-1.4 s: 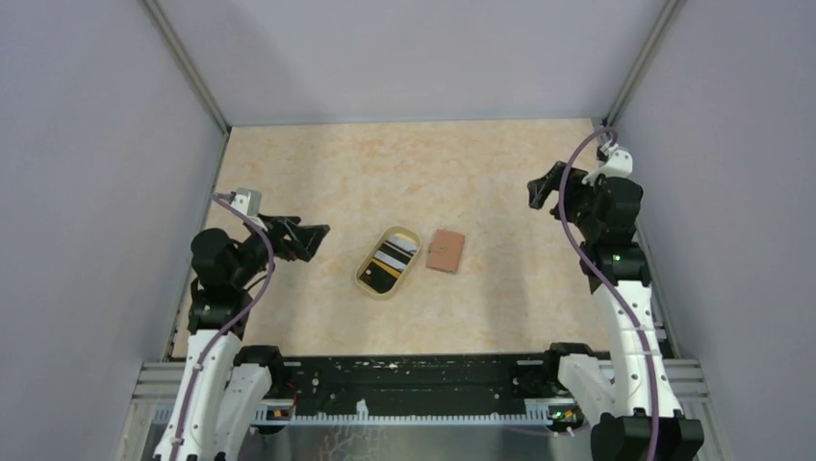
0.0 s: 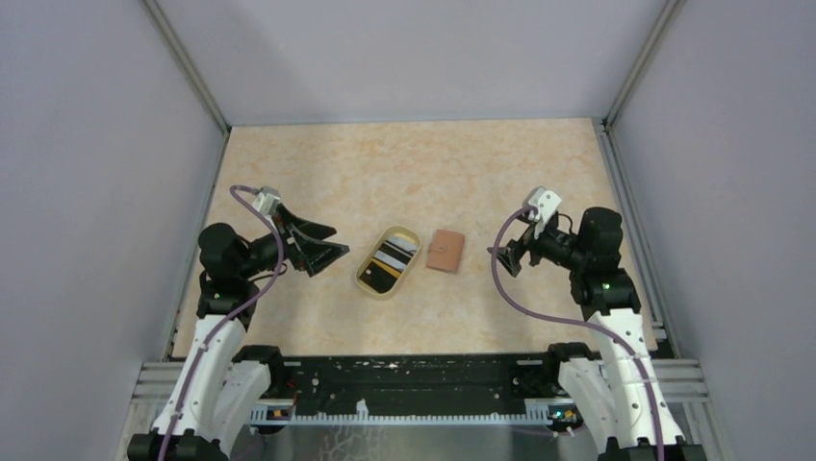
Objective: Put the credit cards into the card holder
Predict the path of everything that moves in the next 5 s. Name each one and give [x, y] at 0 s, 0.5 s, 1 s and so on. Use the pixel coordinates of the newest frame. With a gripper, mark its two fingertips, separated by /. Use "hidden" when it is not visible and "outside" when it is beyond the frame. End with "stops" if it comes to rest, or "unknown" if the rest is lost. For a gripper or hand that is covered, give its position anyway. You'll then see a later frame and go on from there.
brown leather card holder: [445, 251] [445, 251] [445, 251] [445, 251] [444, 255] [459, 259] [463, 283] [458, 300] [459, 304] [461, 308] [448, 312]
robot's left gripper: [336, 231]/[347, 247] [350, 241]/[365, 251] [379, 270]/[397, 274] [374, 282]/[389, 286] [380, 285]/[395, 289] [427, 304]/[441, 315] [433, 297]/[451, 323] [438, 292]/[453, 319] [448, 288]/[457, 309] [455, 299]/[460, 309] [442, 307]/[442, 307]
robot's right gripper: [489, 246]/[514, 215] [491, 250]/[515, 222] [463, 243]/[477, 238] [456, 246]/[466, 247] [453, 246]/[455, 246] [470, 237]/[470, 237] [470, 271]/[470, 270] [460, 289]/[460, 288] [463, 291]/[463, 290] [464, 298]/[463, 297] [467, 304]/[464, 274]

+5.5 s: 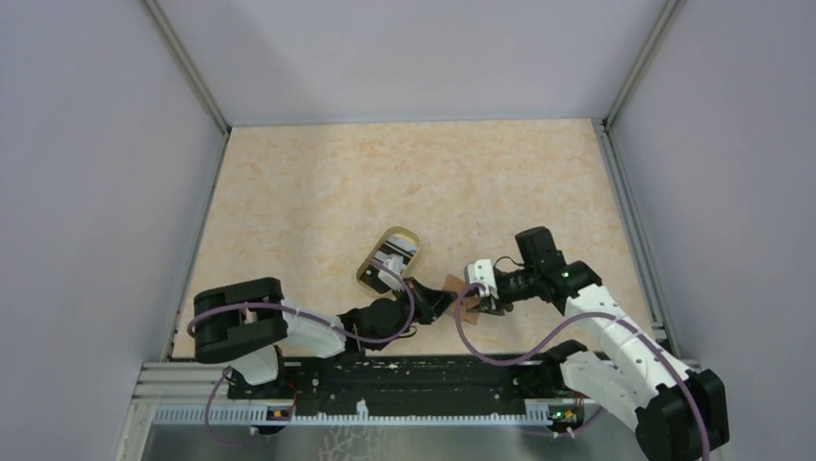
robot's left gripper: [455, 293]/[455, 293] [455, 291]/[455, 291] [458, 290]/[458, 290] [455, 285]/[455, 285] [454, 276]/[454, 276] [459, 287]/[459, 287] [460, 285]/[460, 285] [458, 283]/[458, 283] [447, 272]/[447, 272] [449, 296]/[449, 296] [453, 300]/[458, 315]
robot's right gripper: [466, 309]/[464, 296] [463, 305]/[462, 289] [461, 303]/[460, 296] [460, 302]/[460, 302] [463, 315]/[460, 303] [465, 306]/[463, 287] [463, 296]/[462, 289] [463, 297]/[463, 296] [465, 323]/[460, 305] [465, 302]/[465, 268] [460, 316]/[460, 314]

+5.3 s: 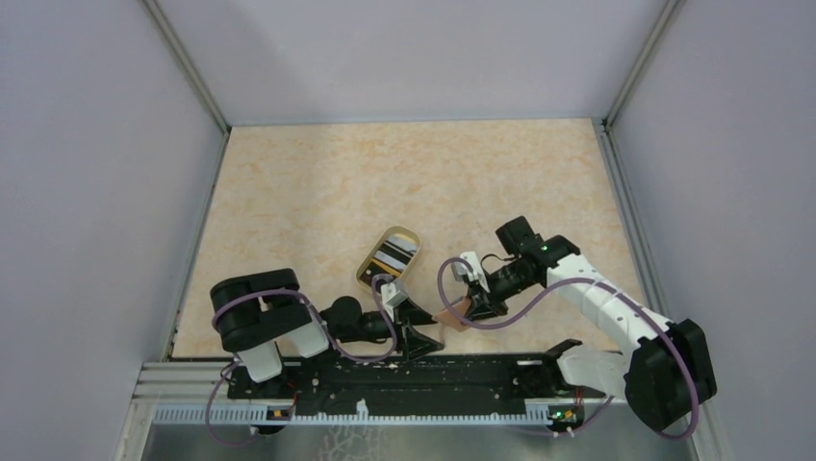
brown leather card holder: [455, 315] [456, 317] [456, 318] [456, 318] [457, 315] [460, 304] [465, 278] [468, 274] [479, 274] stops
robot's left gripper: [438, 321]/[444, 345] [448, 320]/[451, 344] [452, 325]/[453, 335] [452, 330]/[452, 332] [453, 332]/[453, 332] [455, 317]/[455, 317] [473, 290]/[473, 290] [466, 291]/[466, 291] [459, 296]/[459, 296] [469, 288]/[469, 288] [471, 289]/[471, 289]
robot's right gripper: [460, 319]/[460, 318] [461, 322]/[461, 321] [461, 323]/[461, 321] [461, 323]/[461, 322] [462, 323]/[461, 322] [462, 309]/[461, 283] [464, 286]/[471, 256] [476, 256]/[480, 250] [491, 250]/[492, 250] [502, 255]/[515, 242] [478, 262]/[484, 249]

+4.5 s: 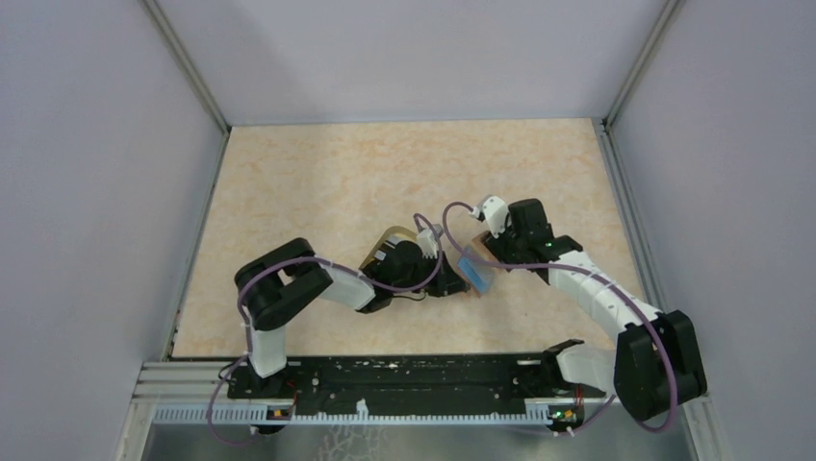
robot's right gripper: [502, 254]/[515, 242] [477, 263]/[483, 252] [475, 277]/[482, 263] [473, 287]/[482, 269] [479, 278]/[486, 264] [483, 272]/[488, 264] [477, 276]/[484, 264] [474, 288]/[483, 273] [480, 281]/[486, 272] [491, 265]/[499, 254] [502, 261]/[507, 254]

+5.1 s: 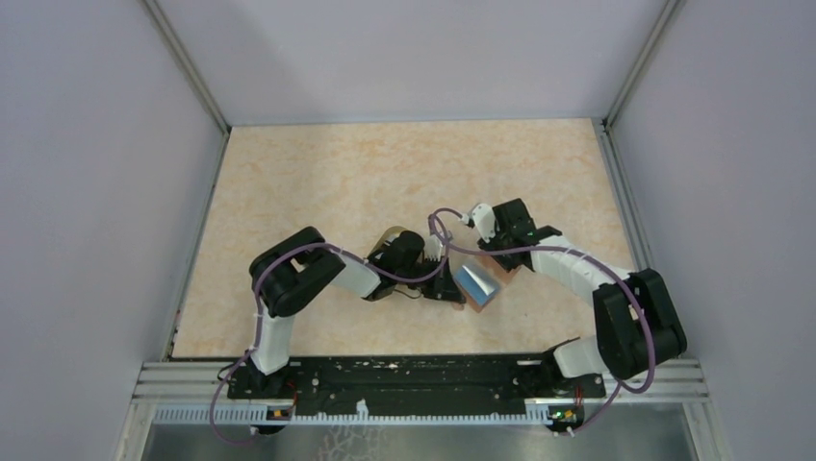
robot's left gripper: [464, 298]/[464, 298] [464, 295]/[464, 295] [464, 296]/[464, 296] [463, 296]/[463, 296] [456, 283]/[459, 284] [448, 286]/[452, 286] [448, 280]/[451, 280] [467, 289]/[469, 289] [471, 281]/[473, 281] [482, 274]/[485, 274] [485, 273]/[488, 272]
robot's right gripper: [502, 261]/[507, 255] [473, 271]/[482, 254] [474, 277]/[484, 260] [483, 270]/[492, 258] [483, 271]/[489, 264] [482, 274]/[488, 267] [482, 275]/[488, 268] [483, 277]/[489, 269] [487, 268]/[496, 259] [493, 261]/[502, 253] [483, 255]/[485, 253]

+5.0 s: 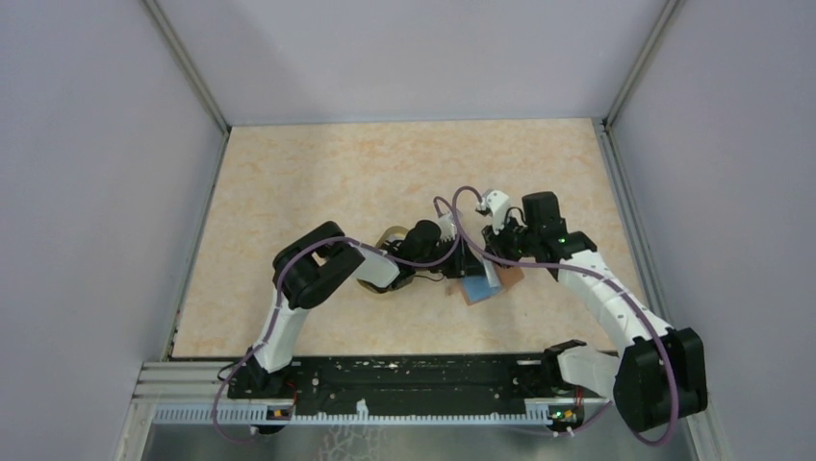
robot's left gripper: [484, 273]/[488, 272] [491, 272]/[494, 271] [495, 267]/[498, 265] [493, 263]/[496, 261] [476, 256]/[480, 256] [409, 245]/[434, 256] [374, 257]/[403, 263] [348, 278]/[374, 272] [350, 290]/[370, 281] [357, 292]/[371, 284] [362, 287]/[367, 284]
robot's right gripper: [484, 254]/[487, 251] [478, 268]/[479, 267] [490, 272]/[491, 271] [506, 264]/[506, 263] [500, 269]/[501, 267] [488, 268]/[490, 264] [471, 262]/[474, 254] [399, 242]/[402, 228] [385, 257]/[392, 242] [386, 261]/[394, 245] [382, 276]/[387, 266]

